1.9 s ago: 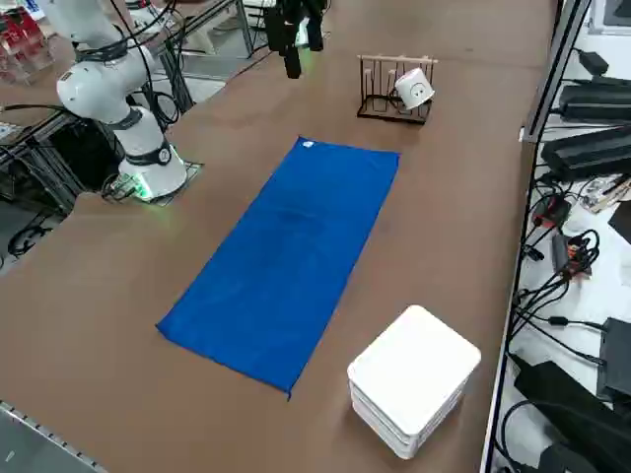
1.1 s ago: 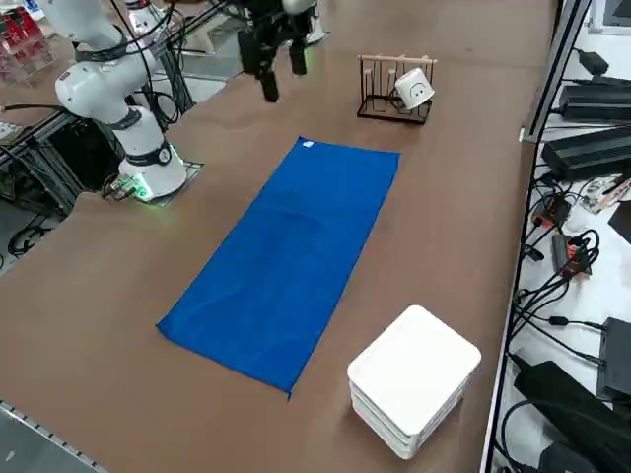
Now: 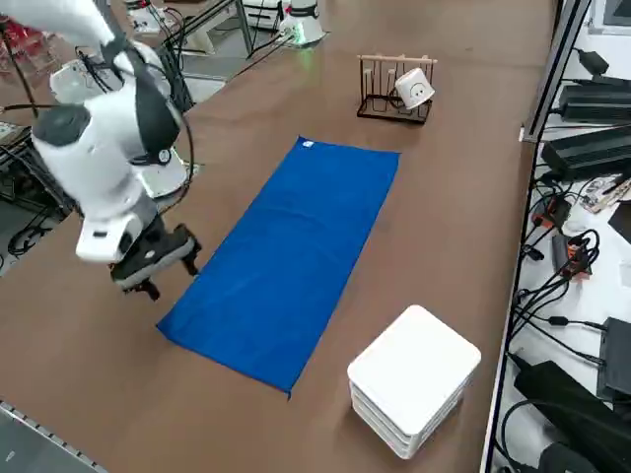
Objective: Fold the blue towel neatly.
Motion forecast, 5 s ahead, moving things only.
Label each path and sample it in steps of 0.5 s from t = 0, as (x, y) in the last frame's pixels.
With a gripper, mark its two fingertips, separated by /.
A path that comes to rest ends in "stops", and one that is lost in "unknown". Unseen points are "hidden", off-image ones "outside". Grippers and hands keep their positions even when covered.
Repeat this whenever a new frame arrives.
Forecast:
blue towel: (284, 261) (284, 261) (284, 261) (284, 261) (284, 261) (286, 258) (294, 247) (303, 235) (309, 222) (316, 209) (322, 195)
gripper: (154, 295)/(195, 271) (137, 330)/(175, 308) (142, 337)/(177, 317) (146, 337)/(175, 321) (162, 331)/(166, 329) (165, 324)/(166, 324) (194, 273)/(195, 273) (241, 217)/(241, 216) (275, 175)/(275, 174) (297, 143)/(298, 143) (305, 130)/(305, 130)

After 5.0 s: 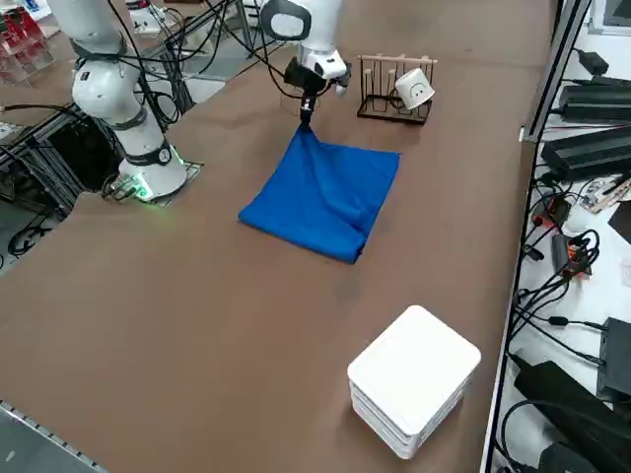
gripper: (305, 130)/(305, 130) (313, 123)/(313, 123) (312, 120)/(312, 120) (310, 120)/(310, 120) (308, 123)/(308, 123) (307, 126)/(307, 126) (304, 128)/(304, 128) (302, 127)/(303, 126) (306, 128)/(308, 122) (323, 122)/(332, 108) (343, 137)/(357, 124)

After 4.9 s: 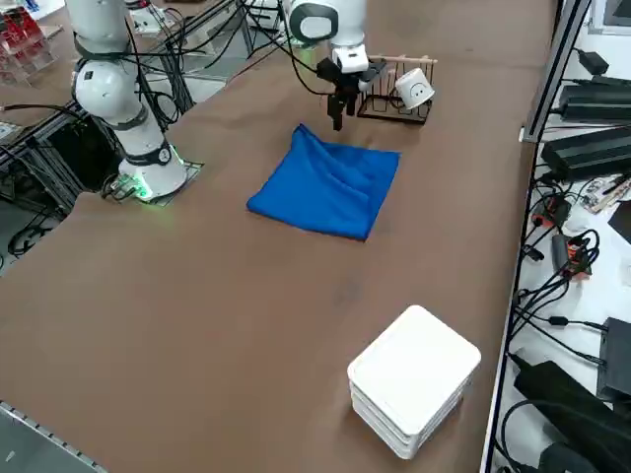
gripper: (339, 132)/(352, 118) (352, 156)/(367, 145) (358, 167)/(378, 157) (360, 173)/(381, 164) (359, 174)/(380, 166) (352, 177)/(375, 171) (350, 179)/(372, 174) (353, 178)/(377, 172) (362, 174)/(386, 168) (360, 177)/(384, 172) (356, 179)/(379, 175)

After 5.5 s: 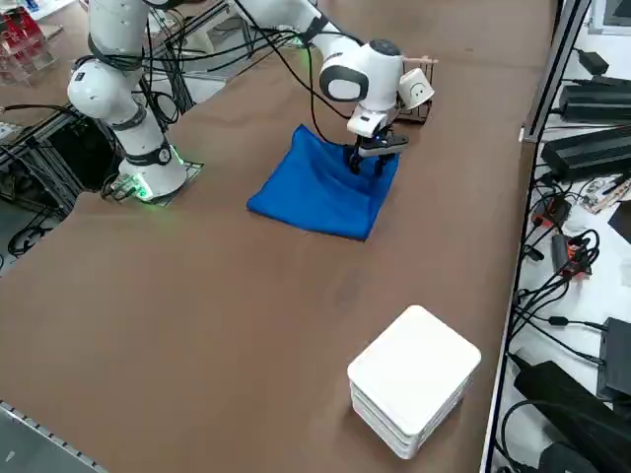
gripper: (354, 180)/(377, 176) (356, 180)/(373, 177) (359, 180)/(370, 178) (364, 179)/(365, 179) (365, 177)/(366, 177) (378, 164)/(379, 163) (389, 145)/(390, 145) (401, 141)/(401, 141) (402, 137)/(403, 136) (404, 137)/(404, 137) (407, 139)/(408, 138)

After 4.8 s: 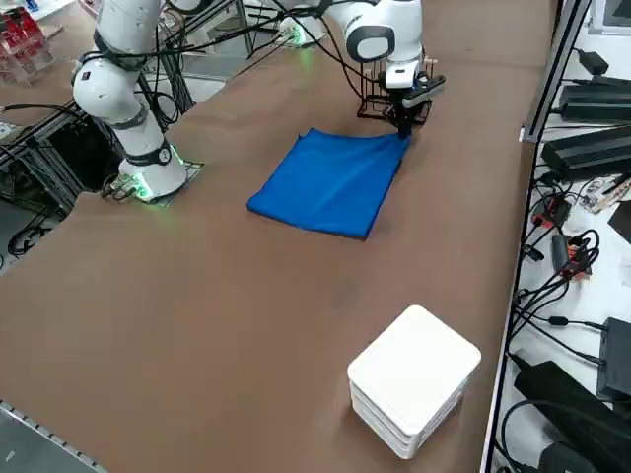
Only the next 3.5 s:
gripper: (405, 137)/(406, 137) (405, 141)/(410, 138) (398, 141)/(419, 129) (396, 127)/(417, 113) (374, 118)/(394, 101) (344, 112)/(364, 90) (314, 77)/(338, 52) (280, 70)/(306, 46)

